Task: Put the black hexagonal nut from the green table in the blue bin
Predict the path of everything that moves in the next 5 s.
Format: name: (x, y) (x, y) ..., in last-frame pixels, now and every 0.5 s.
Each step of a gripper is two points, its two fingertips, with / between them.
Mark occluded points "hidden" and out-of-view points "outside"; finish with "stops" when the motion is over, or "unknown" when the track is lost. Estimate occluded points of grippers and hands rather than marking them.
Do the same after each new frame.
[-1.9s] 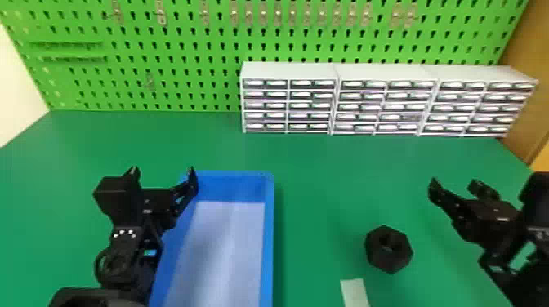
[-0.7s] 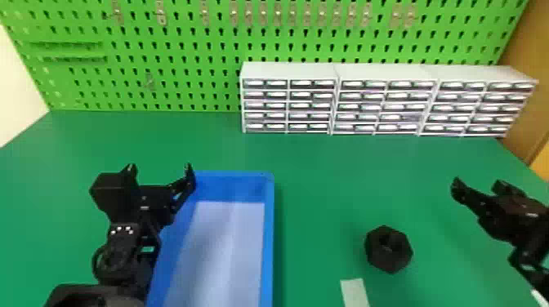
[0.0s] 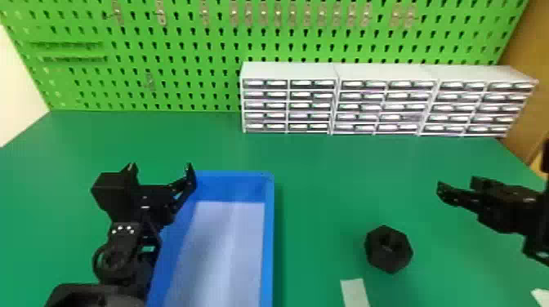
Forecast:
robot's right gripper: (437, 185)/(468, 181) (430, 200)/(457, 193) (428, 208)/(453, 200) (427, 222)/(450, 212) (426, 227)/(448, 217) (427, 228)/(449, 218) (426, 229)/(447, 219) (410, 221)/(431, 211) (400, 225)/(420, 215) (390, 232)/(410, 223) (388, 238)/(407, 229)

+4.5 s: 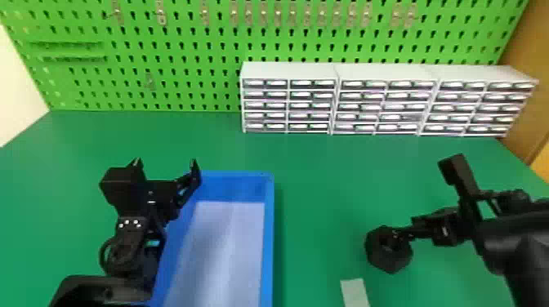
black hexagonal nut: (389, 250) (389, 250) (389, 250) (390, 253) (391, 255) (395, 243) (399, 231) (413, 201) (424, 161) (410, 144) (381, 143)
robot's left gripper: (147, 159)/(197, 160) (146, 158)/(196, 159) (146, 156)/(195, 158) (144, 156)/(194, 157) (144, 155)/(194, 156) (146, 156)/(195, 157) (149, 156)/(198, 158) (153, 158)/(201, 159) (157, 157)/(205, 158) (157, 152)/(205, 152) (123, 150)/(175, 146)
robot's right gripper: (390, 232)/(410, 223) (388, 238)/(407, 229) (387, 244)/(406, 235) (384, 250)/(401, 242) (385, 252)/(393, 248) (390, 247)/(397, 244) (394, 232)/(399, 230) (408, 197)/(414, 197) (430, 153)/(438, 153) (417, 130)/(425, 129) (382, 136)/(390, 134)

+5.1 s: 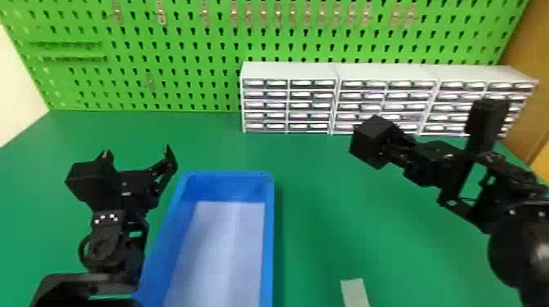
black hexagonal nut: (376, 142) (338, 148) (302, 155) (268, 171) (243, 187) (232, 197) (228, 205) (230, 211) (236, 208) (227, 211) (229, 210)
robot's left gripper: (117, 150)/(170, 146) (111, 150)/(165, 147) (107, 149)/(162, 145) (104, 147)/(159, 143) (99, 145)/(155, 141) (101, 142)/(156, 139) (102, 142)/(157, 138) (102, 140)/(157, 137) (102, 140)/(157, 136) (104, 140)/(159, 136) (112, 140)/(166, 138)
robot's right gripper: (375, 135)/(383, 133) (340, 136)/(347, 134) (300, 147)/(307, 144) (264, 164)/(271, 160) (240, 180)/(246, 174) (231, 190)/(238, 184) (228, 196)/(234, 189) (222, 205)/(239, 189) (227, 211)/(255, 182) (268, 175)/(297, 156) (310, 138)/(342, 123)

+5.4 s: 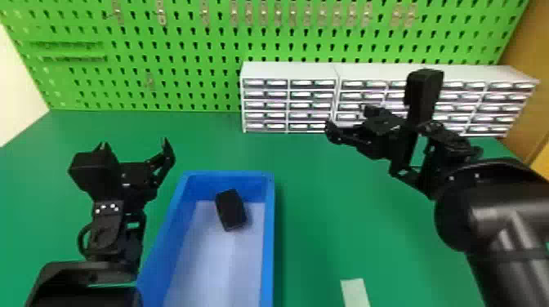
robot's left gripper: (114, 142)/(167, 139) (118, 144)/(171, 142) (127, 144)/(178, 141) (127, 145)/(178, 142) (125, 147)/(176, 143) (127, 142)/(179, 139) stops
robot's right gripper: (325, 122)/(361, 109) (352, 106)/(395, 96) (368, 106)/(414, 100) (367, 132)/(412, 127) (385, 142)/(431, 141) (402, 134)/(451, 138) (395, 137)/(443, 141) (396, 141)/(443, 147) (398, 143)/(445, 149) (398, 144)/(445, 150) (395, 146)/(441, 151)

